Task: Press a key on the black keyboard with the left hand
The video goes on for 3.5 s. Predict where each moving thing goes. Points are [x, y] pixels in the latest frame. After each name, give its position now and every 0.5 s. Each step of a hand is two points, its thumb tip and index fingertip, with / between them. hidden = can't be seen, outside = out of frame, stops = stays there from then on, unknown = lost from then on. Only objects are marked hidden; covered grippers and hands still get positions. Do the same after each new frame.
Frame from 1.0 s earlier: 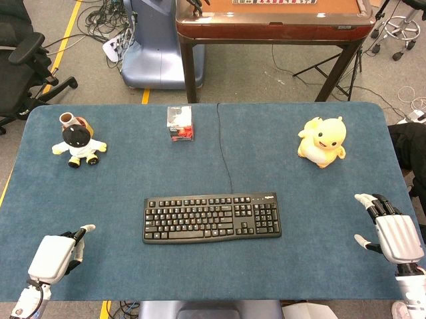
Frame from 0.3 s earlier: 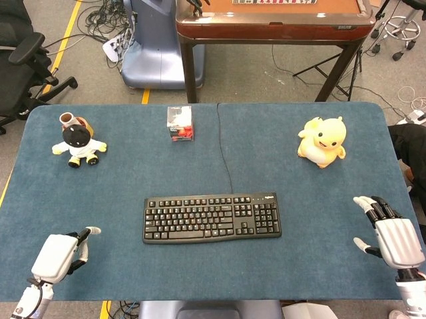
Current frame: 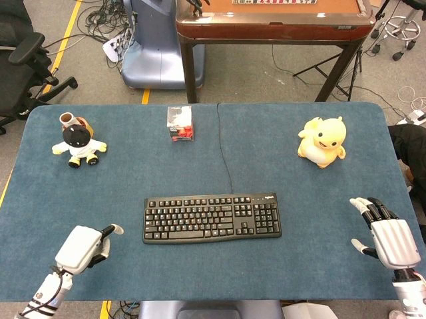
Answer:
left robot hand: [106, 239]/[122, 232] [133, 242]/[148, 235] [140, 245]/[156, 237] [145, 248]/[162, 238] [151, 248]/[168, 238] [156, 246]/[173, 236] [160, 247]/[176, 237] [160, 247]/[177, 238]

